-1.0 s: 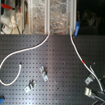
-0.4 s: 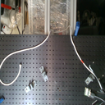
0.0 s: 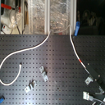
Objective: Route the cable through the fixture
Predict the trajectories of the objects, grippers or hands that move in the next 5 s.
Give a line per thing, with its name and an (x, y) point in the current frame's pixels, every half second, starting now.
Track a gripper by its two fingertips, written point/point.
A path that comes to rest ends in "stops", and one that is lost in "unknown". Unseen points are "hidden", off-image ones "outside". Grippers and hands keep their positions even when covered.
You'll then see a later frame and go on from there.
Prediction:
robot gripper: (103, 95)/(103, 93) (100, 91)/(102, 89) (99, 89)/(101, 87) (98, 86)/(99, 84) (94, 82)/(96, 80) (93, 81)/(95, 79) (92, 79)/(93, 77) (88, 78)/(90, 76) (86, 77)/(88, 75) (87, 77)/(89, 75) (89, 77)/(91, 75)

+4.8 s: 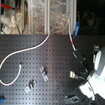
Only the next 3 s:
robot gripper: (89, 77)/(91, 75) (89, 76)/(92, 74) (87, 74)/(89, 73) (84, 72)/(86, 71) (80, 72)/(82, 71) (80, 72)/(82, 71) (81, 72)/(83, 70)

